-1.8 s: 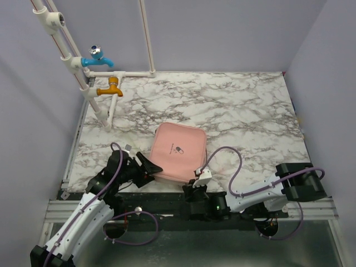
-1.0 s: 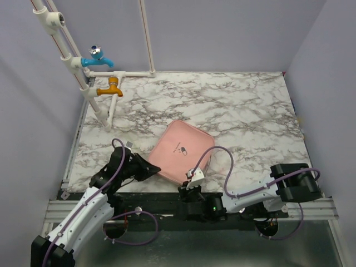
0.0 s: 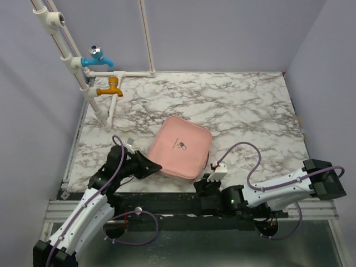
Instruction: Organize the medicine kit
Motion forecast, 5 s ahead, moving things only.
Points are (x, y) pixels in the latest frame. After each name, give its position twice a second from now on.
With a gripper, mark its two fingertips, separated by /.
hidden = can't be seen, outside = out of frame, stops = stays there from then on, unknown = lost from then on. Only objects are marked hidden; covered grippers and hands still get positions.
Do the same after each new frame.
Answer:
pink zippered medicine case: (180, 148) (174, 142) (176, 144) stops
robot's left gripper: (159, 167)/(160, 166) (159, 163)/(159, 163) (159, 165)/(160, 164) (160, 165)/(161, 165) (160, 165)/(161, 165) (160, 165)/(160, 165) (160, 165)/(161, 164) (161, 165)/(162, 164) (161, 164)/(162, 163) (160, 168)/(162, 165) (159, 175)/(168, 167)
robot's right gripper: (197, 182)/(197, 182) (206, 162)/(206, 162) (207, 165)/(212, 165) (195, 174)/(207, 171) (187, 179)/(198, 175) (189, 173)/(193, 172) (193, 172)/(193, 172) (197, 171)/(197, 171) (200, 165)/(200, 165) (200, 168)/(200, 168) (191, 176)/(191, 176)

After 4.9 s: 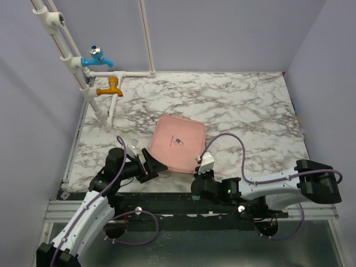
pink zippered medicine case: (178, 145) (172, 146) (173, 147) (173, 146) (173, 144) (171, 142) (171, 139) (171, 139) (172, 139) (171, 139) (165, 139)
robot's left gripper: (158, 174)/(167, 167) (161, 179)/(170, 170) (164, 174)/(166, 171) (166, 173)/(166, 173) (166, 171)/(167, 170) (166, 170)/(166, 169) (163, 171)/(170, 165) (168, 157)/(174, 152) (172, 152)/(178, 146) (174, 149)/(179, 145) (173, 150)/(177, 148)
robot's right gripper: (195, 174)/(195, 174) (174, 180)/(174, 180) (170, 181)/(170, 181) (173, 181)/(173, 181) (178, 177)/(178, 177) (179, 175)/(179, 175) (184, 170)/(184, 170) (184, 171)/(184, 171) (183, 171)/(183, 171) (183, 171)/(183, 171) (187, 165)/(187, 165)

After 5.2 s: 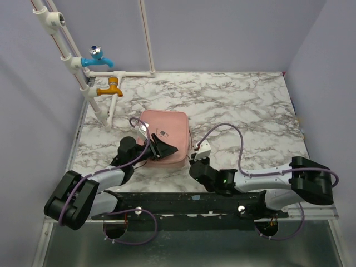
pink zippered medicine case: (163, 139) (162, 139) (162, 139) (161, 139) (162, 140) (168, 144) (170, 149) stops
robot's left gripper: (173, 150)/(177, 148) (174, 151)/(177, 149) (175, 151)/(178, 150) (176, 152)/(178, 151) (175, 154)/(178, 153) (167, 159)/(173, 158) (183, 185)/(190, 185) (182, 182)/(191, 181) (169, 164)/(177, 160) (179, 181)/(188, 181) (180, 183)/(190, 182)
robot's right gripper: (191, 158)/(191, 158) (194, 143)/(194, 143) (190, 127)/(190, 127) (184, 113)/(184, 113) (187, 116)/(187, 116) (200, 129)/(200, 129) (203, 161)/(203, 161) (205, 178)/(207, 177) (198, 170)/(212, 168) (205, 157)/(220, 156) (205, 155)/(221, 155)

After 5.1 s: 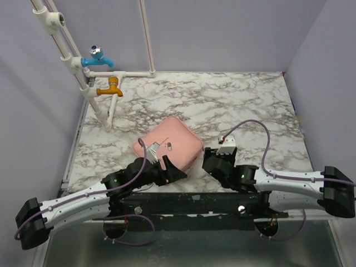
pink zippered medicine case: (169, 149) (166, 136) (166, 135) (166, 135) (166, 134) (165, 133) (165, 132) (166, 134) (166, 140) (169, 143) (173, 144)
robot's left gripper: (177, 177)/(186, 174) (163, 163)/(173, 159) (157, 164)/(167, 160) (159, 167)/(169, 163) (159, 168)/(169, 164) (160, 168)/(170, 164) (160, 168)/(170, 164) (161, 169)/(171, 166) (159, 172)/(169, 167) (153, 171)/(164, 164) (157, 167)/(159, 166)
robot's right gripper: (205, 155)/(221, 154) (199, 155)/(214, 152) (191, 153)/(203, 149) (190, 148)/(198, 146) (192, 145)/(198, 143) (195, 142)/(199, 140) (195, 141)/(195, 141) (195, 143)/(195, 143) (188, 158)/(188, 158) (189, 167)/(189, 167) (186, 172)/(186, 172)

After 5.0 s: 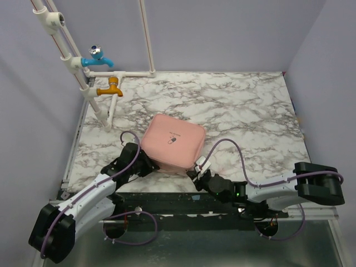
pink zippered medicine case: (173, 144) (174, 144) (171, 141) (170, 141) (169, 141) (169, 140) (176, 142) (189, 139) (202, 136) stops
robot's left gripper: (158, 167)/(158, 166) (158, 165)/(158, 165) (158, 163)/(158, 163) (159, 164)/(159, 164) (160, 163)/(160, 163) (160, 163)/(160, 163) (163, 164)/(163, 164) (179, 154)/(179, 154) (185, 153)/(188, 151) (174, 143)/(187, 141) (146, 141)/(164, 142)
robot's right gripper: (186, 172)/(186, 172) (193, 170)/(193, 170) (200, 155)/(200, 155) (204, 139)/(204, 139) (201, 125)/(201, 125) (201, 124)/(201, 124) (209, 124)/(220, 121) (217, 129)/(229, 126) (215, 134)/(229, 131) (216, 134)/(234, 133) (221, 132)/(239, 136)

